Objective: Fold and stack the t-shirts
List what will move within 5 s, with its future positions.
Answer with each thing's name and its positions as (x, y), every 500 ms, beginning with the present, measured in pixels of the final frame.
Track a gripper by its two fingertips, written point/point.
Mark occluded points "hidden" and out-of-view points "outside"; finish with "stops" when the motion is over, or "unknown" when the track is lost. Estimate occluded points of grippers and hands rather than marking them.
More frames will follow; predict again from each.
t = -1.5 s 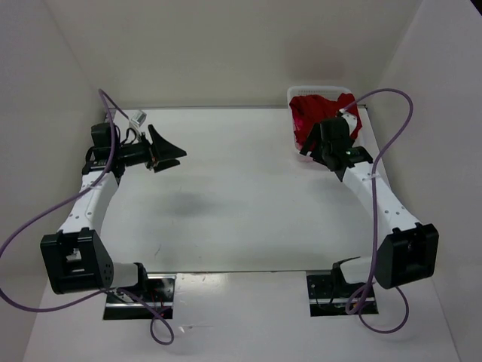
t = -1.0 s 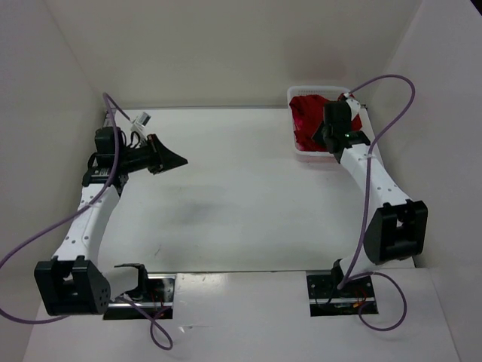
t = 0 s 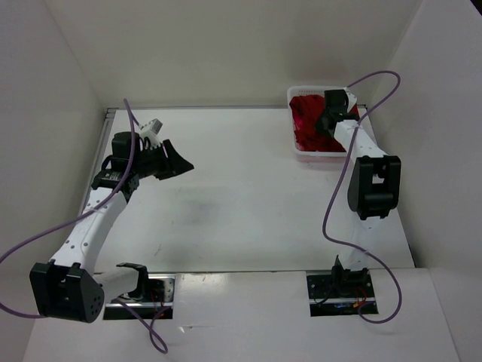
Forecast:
dark red t-shirt: (324, 123) (287, 144) (250, 165) (213, 186) (213, 208) (213, 208) (215, 208) (212, 197) (209, 186) (213, 187) (213, 187)
robot's left gripper: (186, 168)/(193, 166) (185, 163)/(196, 159) (164, 149)/(173, 138) (147, 148)/(155, 136) (158, 186)/(169, 175) (172, 213)/(185, 202) (182, 210)/(183, 209) (181, 200)/(181, 200) (167, 155)/(174, 149) (139, 195)/(146, 185) (140, 212)/(144, 205)
robot's right gripper: (320, 129)/(322, 130) (329, 103)/(329, 103) (268, 36)/(268, 36) (268, 105)/(268, 105) (272, 142)/(273, 142) (215, 204)/(225, 203) (202, 197)/(213, 196) (213, 196)/(213, 196) (267, 188)/(267, 188) (277, 218)/(283, 222) (276, 217)/(284, 221)

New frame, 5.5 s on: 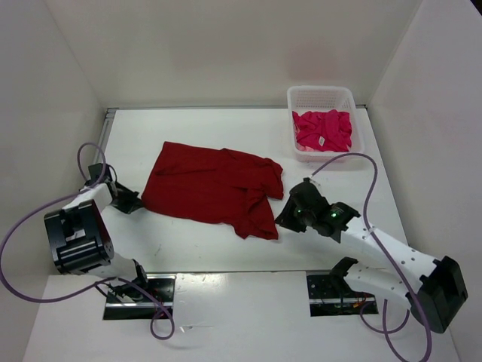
dark red t-shirt: (213, 187) (215, 186) (214, 190) (212, 199) (212, 205) (210, 204) (195, 172) (218, 171) (225, 163) (220, 185) (222, 188)
robot's left gripper: (143, 204)/(143, 204) (147, 190)/(147, 190) (155, 188)/(155, 188) (150, 166)/(150, 166) (150, 172)/(150, 172) (154, 176)/(154, 176) (141, 151)/(141, 151) (126, 144)/(126, 144) (108, 119)/(108, 119) (121, 146)/(121, 146) (147, 164)/(147, 164)
robot's right gripper: (276, 222)/(280, 223) (238, 223)/(252, 224) (242, 224)/(243, 224) (239, 254)/(245, 253) (235, 237)/(252, 237) (234, 213)/(237, 214) (220, 141)/(220, 141) (275, 151)/(275, 151) (285, 132)/(285, 132) (265, 147)/(276, 151) (259, 234)/(262, 235)

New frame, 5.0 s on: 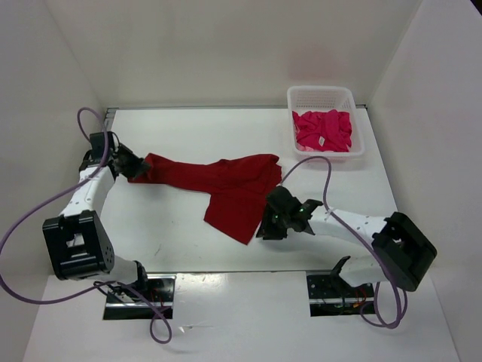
dark red t-shirt: (222, 189) (222, 189) (215, 181) (237, 158) (212, 170) (198, 122) (203, 123) (211, 159) (213, 162) (212, 156) (212, 150)
robot's left gripper: (149, 165)/(149, 165) (146, 169)/(146, 169) (146, 160)/(146, 160) (94, 79)/(94, 79) (104, 93)/(104, 93) (93, 61)/(93, 61) (109, 116)/(109, 116) (124, 198)/(124, 198) (122, 193)/(122, 193) (132, 168)/(132, 168) (132, 166)/(132, 166)
robot's right gripper: (256, 236)/(262, 237) (245, 238)/(249, 240) (248, 197)/(248, 197) (312, 76)/(312, 76) (274, 68)/(274, 68) (277, 36)/(277, 36) (285, 113)/(285, 113) (291, 204)/(291, 204) (288, 211)/(288, 211) (282, 153)/(282, 153) (281, 137)/(281, 137)

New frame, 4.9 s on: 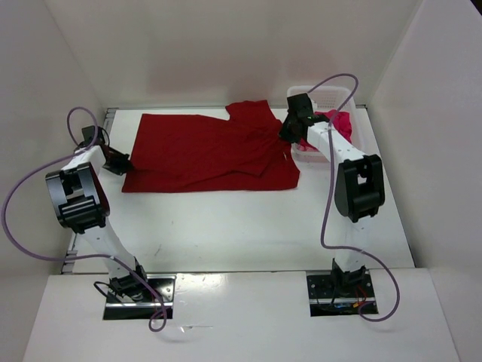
dark red t-shirt: (212, 151) (212, 149) (212, 149) (212, 149) (213, 159) (213, 175) (214, 183) stops
robot's left gripper: (133, 167)/(133, 167) (128, 160)/(130, 155) (123, 184)/(125, 177) (127, 185)/(128, 182) (126, 187)/(126, 187) (119, 218)/(119, 218) (122, 204)/(124, 197) (183, 187)/(183, 187) (184, 197)/(184, 197) (183, 199)/(183, 199) (183, 194)/(183, 194)
robot's right gripper: (282, 138)/(282, 138) (281, 131)/(283, 132) (292, 162)/(292, 162) (291, 179)/(298, 185) (298, 184)/(298, 184) (305, 211)/(305, 211) (297, 203)/(297, 203) (263, 205)/(270, 209) (258, 205)/(264, 208) (250, 187)/(250, 187) (238, 174)/(246, 178)

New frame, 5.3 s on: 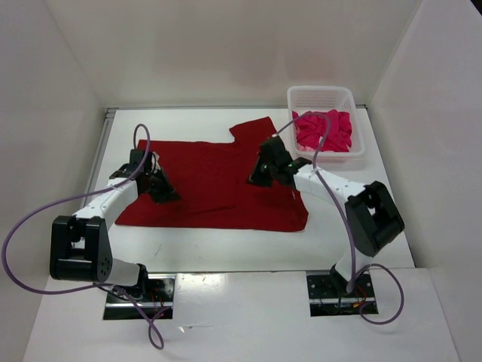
dark red t-shirt: (214, 183) (214, 184) (215, 190) (215, 195) stops
robot's left gripper: (180, 198)/(180, 198) (194, 216)/(194, 216) (193, 228)/(193, 228) (175, 187)/(175, 187) (145, 149)/(149, 145) (136, 148)/(141, 144) (135, 152)/(140, 148) (140, 149)/(140, 149) (143, 152)/(143, 152) (150, 151)/(150, 151) (151, 150)/(151, 150)
robot's right gripper: (246, 182)/(246, 182) (240, 217)/(240, 217) (236, 228)/(236, 228) (239, 219)/(240, 219) (241, 181)/(241, 181) (245, 178)/(245, 178) (246, 178)/(247, 178) (243, 178)/(247, 179) (251, 137)/(259, 140) (261, 122)/(269, 125) (268, 129)/(278, 132)

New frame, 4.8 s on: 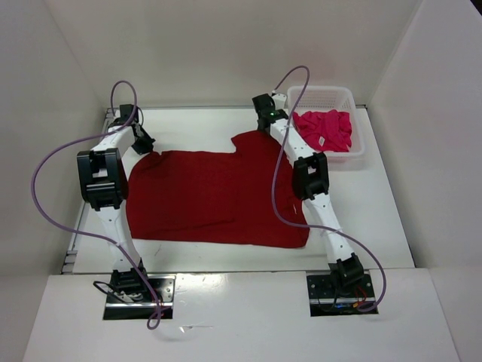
dark red t-shirt: (215, 195) (215, 195) (215, 195) (215, 195) (215, 195) (215, 196) (213, 204) (213, 210) stops
robot's left gripper: (151, 150)/(151, 150) (152, 150)/(152, 150) (157, 150)/(157, 150) (157, 150)/(157, 150) (150, 146)/(150, 146) (137, 154)/(137, 154) (123, 170)/(123, 170) (122, 192)/(122, 192) (123, 185)/(125, 182) (168, 188)/(169, 187) (169, 191)/(169, 191)
robot's right gripper: (267, 130)/(276, 132) (268, 128)/(280, 131) (272, 126)/(277, 128) (269, 127)/(270, 128) (269, 128)/(269, 128) (284, 141)/(284, 141) (297, 168)/(297, 168) (297, 206)/(297, 206) (295, 206)/(295, 206) (252, 190)/(260, 193) (254, 194)/(261, 196)

